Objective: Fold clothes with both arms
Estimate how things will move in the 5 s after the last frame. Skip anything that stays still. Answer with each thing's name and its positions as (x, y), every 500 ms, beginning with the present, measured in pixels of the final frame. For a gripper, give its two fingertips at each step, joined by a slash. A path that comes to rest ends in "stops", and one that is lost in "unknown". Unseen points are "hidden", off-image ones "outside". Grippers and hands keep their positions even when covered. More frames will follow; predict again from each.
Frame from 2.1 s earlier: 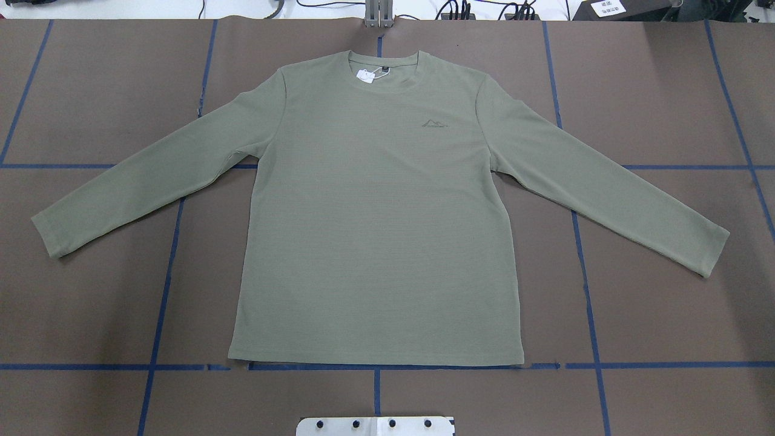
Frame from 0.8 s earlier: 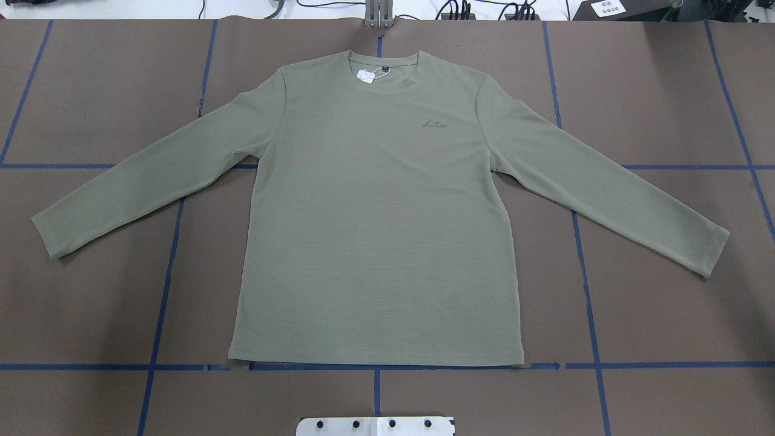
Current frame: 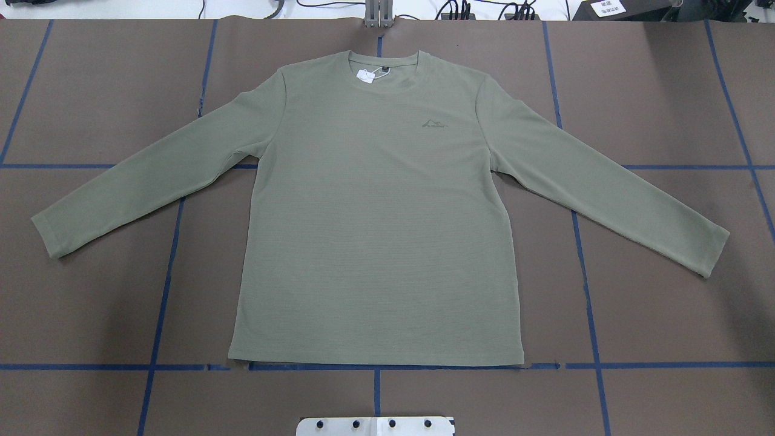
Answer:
robot's right gripper: outside (766, 171)/outside (721, 200)/(750, 202) (713, 221)/(742, 222) (708, 229)/(736, 229) (709, 230)/(736, 231) (710, 232)/(733, 232) (710, 230)/(721, 230) (703, 220)/(704, 220) (675, 185)/(676, 185) (582, 110)/(584, 111)

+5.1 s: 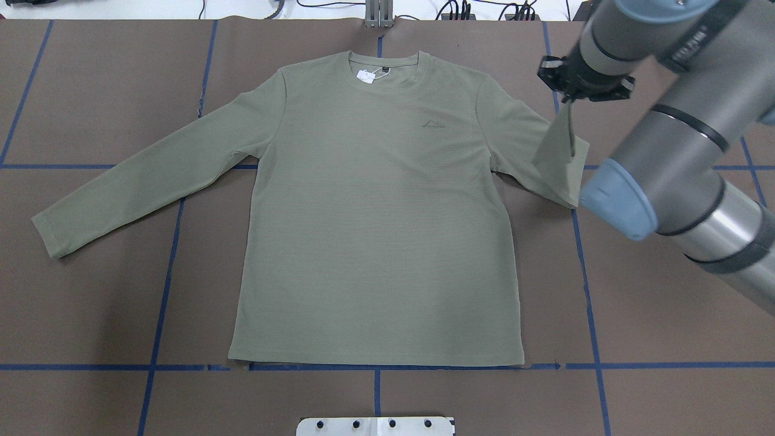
robot's left gripper: outside outside outside outside outside outside outside outside (3, 187)/(35, 214) (29, 224)/(59, 254) (41, 236)/(69, 265)
robot's right gripper: (569, 101)/(570, 101) (430, 37)/(431, 37) (337, 63)/(338, 63) (297, 76)/(298, 76) (280, 74)/(288, 77) (263, 63)/(301, 77) (324, 17)/(374, 28) outside (647, 27)/(696, 21) (704, 68)/(754, 61) (709, 75)/(759, 68)

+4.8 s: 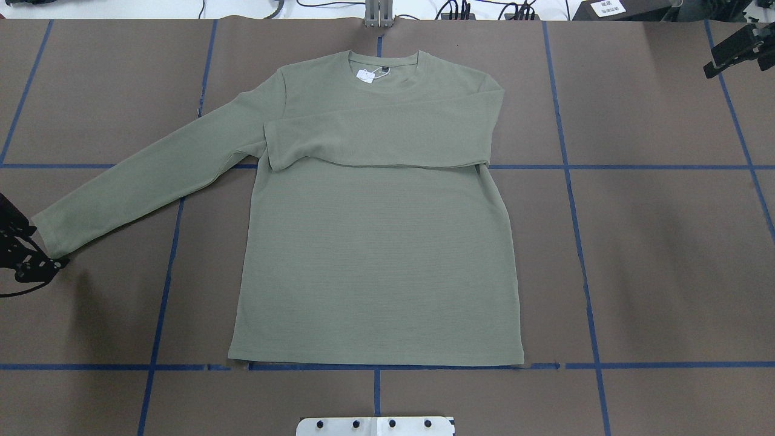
green long-sleeve shirt: (349, 210) (349, 210) (350, 209) (355, 209) (364, 208) (374, 209) stops
robot's left gripper: (38, 232)/(67, 262) (48, 241)/(69, 262) (62, 250)/(62, 251) (88, 190)/(89, 190) (171, 89)/(172, 90) (301, 38)/(302, 38) (416, 74)/(417, 74) (461, 127)/(463, 127) (458, 138)/(483, 145) (404, 119)/(446, 135) (297, 102)/(338, 121)
robot's right gripper: (708, 74)/(758, 67) (709, 75)/(759, 68) (709, 75)/(759, 68) (716, 84)/(766, 78) (730, 100)/outside (738, 104)/outside (740, 104)/outside (742, 105)/outside (740, 104)/outside (692, 95)/(737, 85) (551, 99)/(595, 85)

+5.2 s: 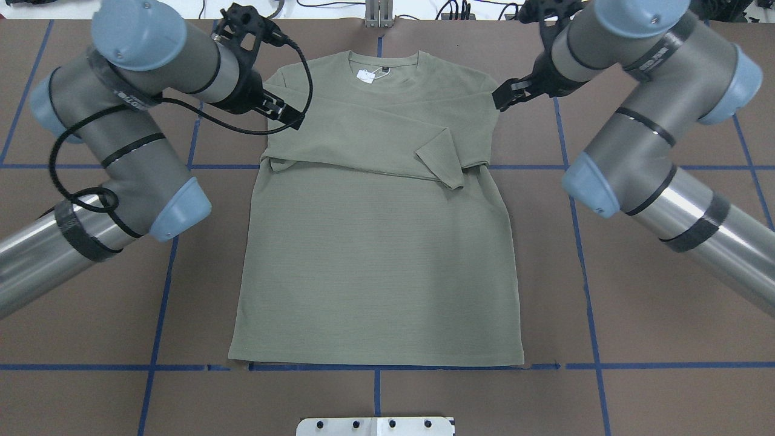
robot's left gripper: (260, 100)/(299, 121) (225, 102)/(262, 126) (218, 108)/(253, 132) (217, 109)/(252, 134) (216, 109)/(252, 134) (216, 109)/(252, 134) (217, 109)/(253, 133) (218, 109)/(253, 133) (218, 109)/(254, 134) (219, 109)/(256, 132) (214, 127)/(255, 142)
robot's right gripper: (502, 106)/(546, 93) (424, 124)/(464, 113) (403, 138)/(435, 130) (408, 151)/(430, 145) (409, 155)/(429, 150) (423, 154)/(423, 154) (434, 146)/(434, 146) (478, 143)/(478, 143) (487, 139)/(487, 139) (475, 126)/(484, 123) (464, 135)/(505, 128)

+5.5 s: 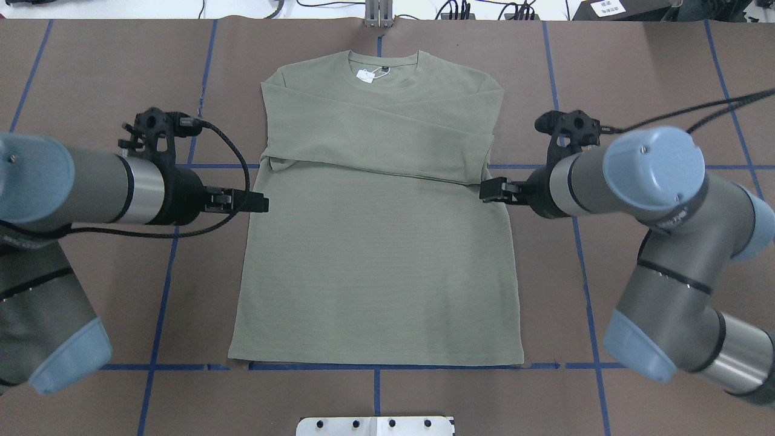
robot's left gripper: (223, 201)/(266, 203) (233, 294)/(267, 289) (221, 343)/(252, 337) (228, 349)/(258, 343) (235, 349)/(262, 344) (246, 346)/(257, 344) (260, 340)/(262, 340) (270, 330)/(273, 329) stops
robot's right gripper: (486, 196)/(532, 203) (497, 281)/(539, 295) (503, 298)/(545, 312) (503, 297)/(545, 312) (504, 296)/(546, 311) (504, 297)/(545, 311) (504, 308)/(536, 324) (502, 330)/(532, 349) (506, 346)/(536, 363) (508, 353)/(535, 368) (508, 357)/(532, 371)

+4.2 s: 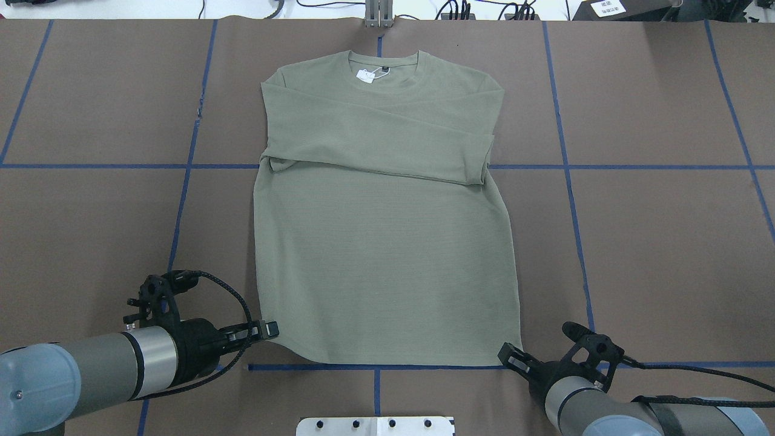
green long-sleeve shirt: (386, 211) (386, 211) (386, 211) (387, 211) (384, 244) (378, 256) (373, 237) (369, 216) (367, 212) stops
robot's left gripper: (276, 327)/(278, 327) (276, 328)/(278, 327) (276, 328)/(278, 327) (276, 328)/(278, 327) (249, 351)/(251, 350) (218, 357)/(220, 356) (251, 249)/(254, 248) (241, 170)/(244, 169) (253, 151)/(255, 150) stops
robot's right gripper: (508, 348)/(537, 365) (507, 356)/(535, 371) (510, 359)/(526, 368) (514, 353)/(514, 353) (547, 354)/(547, 354) (561, 352)/(561, 352) (507, 257)/(507, 258) (489, 187)/(489, 187) (474, 134)/(474, 134) (481, 118)/(481, 118) (483, 127)/(485, 127)

